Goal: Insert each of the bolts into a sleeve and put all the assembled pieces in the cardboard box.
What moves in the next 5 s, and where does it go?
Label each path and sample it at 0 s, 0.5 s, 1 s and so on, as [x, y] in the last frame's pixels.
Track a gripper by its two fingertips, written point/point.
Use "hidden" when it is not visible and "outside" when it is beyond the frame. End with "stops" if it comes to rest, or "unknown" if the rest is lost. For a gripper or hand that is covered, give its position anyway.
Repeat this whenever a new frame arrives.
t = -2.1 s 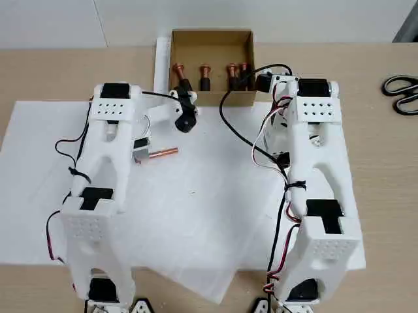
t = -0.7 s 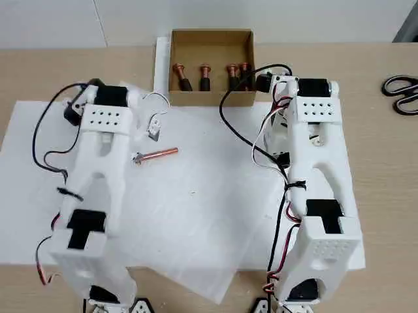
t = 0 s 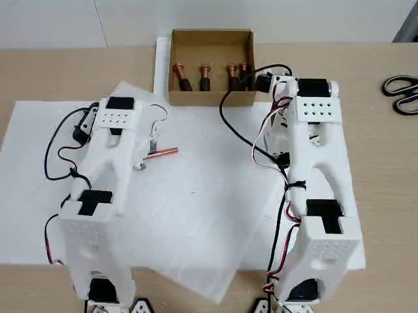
copper bolt: [156, 155] [152, 157] [150, 153] [152, 134] [159, 154] [170, 131] [196, 139] [209, 143] [213, 151] [215, 165] [219, 176]
black sleeve: hidden hidden hidden hidden [266, 153] [243, 165] [233, 176] [225, 181] [223, 182] stops
translucent white sheet: [161, 185] [158, 190] [155, 195] stops
left gripper: [140, 168]/[152, 151] [139, 158]/[149, 148] [139, 144]/[147, 140] [143, 124]/[151, 121] [154, 142]/[164, 141] [164, 123]/[177, 121] [191, 131]/[204, 130] [204, 135]/[218, 135] [207, 144]/[221, 144] [209, 159]/[224, 160] [203, 168]/[222, 170]
right gripper: [276, 147]/[287, 147] [276, 147]/[287, 147] [271, 143]/[283, 143] [253, 133]/[267, 131] [259, 156]/[273, 152] [237, 167]/[251, 162] [225, 178]/[240, 173] [217, 183]/[232, 177] stops

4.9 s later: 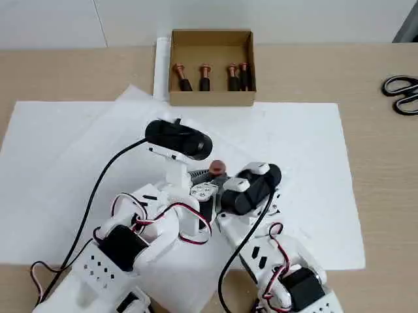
copper bolt: [217, 175] [223, 179] [242, 112] hidden hidden hidden hidden [217, 70] stops
black sleeve: [221, 183] [224, 184] [241, 120] hidden hidden hidden hidden [217, 72] stops
left gripper: [212, 171]/[225, 173] [168, 155]/[208, 158] [119, 154]/[165, 157] [108, 160]/[154, 163] [106, 167]/[153, 170] [106, 167]/[153, 170] [104, 163]/[151, 167] [84, 156]/[140, 158] [74, 183]/[133, 186] [112, 176]/[159, 176] [128, 187]/[165, 188]
right gripper: [215, 185]/[231, 179] [217, 182]/[232, 178] [234, 120]/[249, 115] [226, 83]/[240, 79] [212, 56]/[223, 54] [211, 70]/[223, 68] [210, 53]/[229, 51] [213, 14]/[251, 4] [270, 99]/[328, 89] [282, 161]/[327, 159] [269, 178]/[306, 176]

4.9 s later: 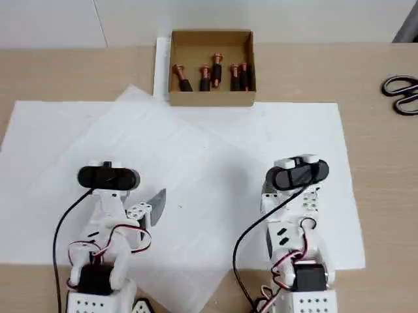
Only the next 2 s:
right gripper: [269, 176]/[306, 175] [268, 184]/[306, 184] [268, 192]/[302, 192] stops

